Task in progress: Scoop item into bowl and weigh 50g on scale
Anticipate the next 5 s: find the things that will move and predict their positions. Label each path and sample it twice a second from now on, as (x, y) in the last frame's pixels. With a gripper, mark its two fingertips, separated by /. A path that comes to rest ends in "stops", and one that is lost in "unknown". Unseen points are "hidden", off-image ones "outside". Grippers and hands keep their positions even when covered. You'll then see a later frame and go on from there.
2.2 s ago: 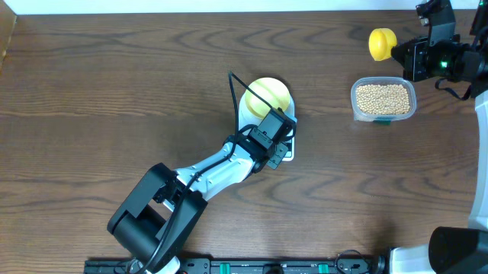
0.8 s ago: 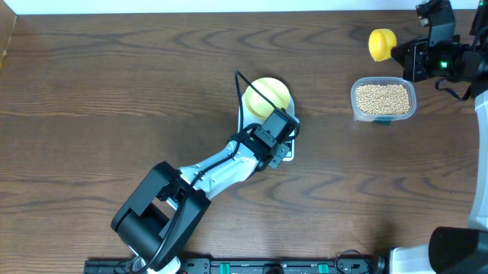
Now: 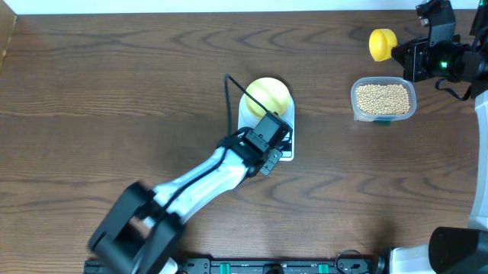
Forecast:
yellow scoop: (385, 46) (385, 47) (384, 47) (383, 48) (380, 48) (377, 48) (375, 52) (379, 58) (379, 57) (380, 60) (382, 62)
robot's left gripper: (264, 147)/(265, 148) (228, 136)/(241, 144) (211, 128)/(231, 141) (207, 118)/(238, 141) (209, 116)/(239, 141) (209, 115)/(239, 141) (209, 115)/(238, 141) (209, 115)/(238, 141) (209, 115)/(238, 141) (209, 115)/(238, 141) (198, 112)/(229, 136)
robot's right gripper: (393, 52)/(393, 52) (393, 52)/(393, 52) (393, 54)/(393, 54) (393, 54)/(393, 54) (396, 55)/(396, 55) (387, 54)/(387, 54) (385, 58)/(385, 58) (388, 63)/(388, 63) (388, 62)/(388, 62) (388, 65)/(388, 65) (391, 68)/(391, 68)

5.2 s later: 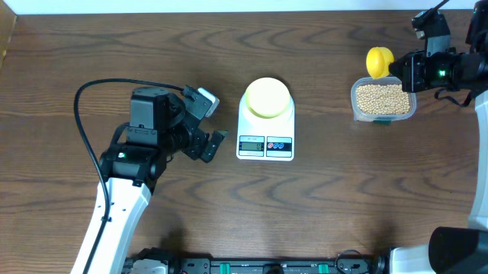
yellow scoop: (382, 63) (382, 63) (382, 63) (384, 64) (380, 66) (365, 66) (350, 59) (367, 40) (401, 15) (397, 17) (395, 59)
robot's right gripper: (391, 68)/(391, 68) (391, 68)/(391, 68) (391, 68)/(391, 68) (392, 68)/(392, 68) (390, 71)/(390, 71) (373, 70)/(373, 70) (358, 64)/(358, 64) (372, 44)/(372, 44) (406, 20)/(406, 20) (402, 12)/(402, 12) (397, 57)/(397, 57)

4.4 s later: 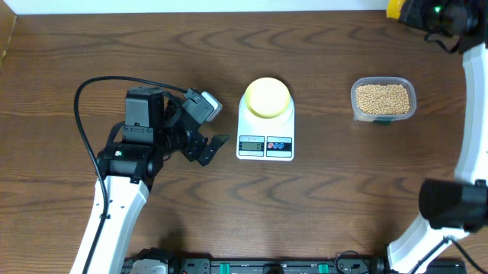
yellow scoop: (397, 6) (395, 59) (396, 59) (397, 65) (398, 73) (399, 79) (401, 84) (403, 88) (405, 91) (403, 94) (400, 96)
robot's right gripper: (405, 7)/(405, 7) (399, 56)/(399, 56) (401, 56)/(401, 56) (401, 62)/(401, 62) (401, 67)/(401, 67) (398, 75)/(398, 75) (403, 79)/(403, 79) (407, 80)/(407, 80) (410, 78)/(410, 78) (400, 94)/(400, 94) (384, 96)/(384, 96)

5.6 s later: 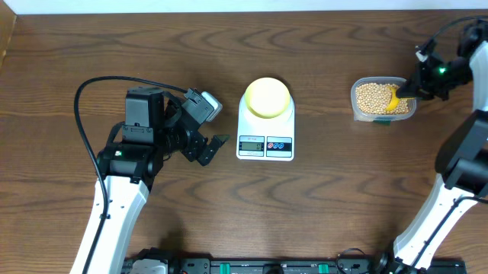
yellow scoop: (395, 98) (403, 95) (413, 88) (398, 78) (342, 72) (296, 78) (284, 85) (279, 91) (276, 87) (274, 82) (287, 73)
robot's right gripper: (399, 94)/(399, 94) (417, 92)/(417, 92) (431, 89)/(431, 89) (414, 79)/(414, 79) (358, 70)/(358, 70) (307, 75)/(307, 75) (284, 94)/(284, 94) (285, 88)/(285, 88) (282, 78)/(282, 78) (277, 79)/(277, 79) (275, 77)/(275, 77)

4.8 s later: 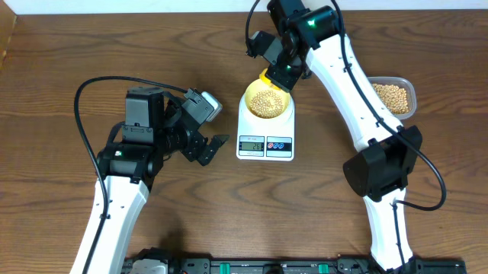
yellow scoop: (272, 79) (309, 63) (344, 54) (365, 70) (386, 87) (396, 93) (397, 93) (396, 91) (389, 81) (382, 71) (349, 70)
robot's right gripper: (277, 79)/(277, 79) (285, 67)/(285, 67) (368, 56)/(368, 56) (402, 79)/(402, 79) (397, 92)/(397, 92) (387, 94)/(387, 94) (389, 91)/(389, 91) (414, 91)/(414, 91) (418, 87)/(418, 87) (407, 73)/(407, 73) (363, 69)/(363, 69)

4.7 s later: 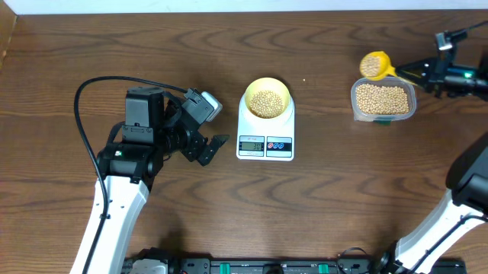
yellow scoop: (380, 67) (328, 72) (285, 81) (273, 90) (270, 87) (270, 82) (271, 78) (266, 82) (271, 76) (278, 67) (302, 55)
robot's right gripper: (395, 70)/(395, 70) (340, 68)/(340, 68) (295, 81)/(295, 81) (282, 92)/(282, 92) (280, 85)/(280, 85) (279, 82)/(279, 82) (278, 79)/(278, 79) (274, 83)/(274, 83) (272, 84)/(272, 84) (288, 67)/(288, 67) (365, 61)/(365, 61)

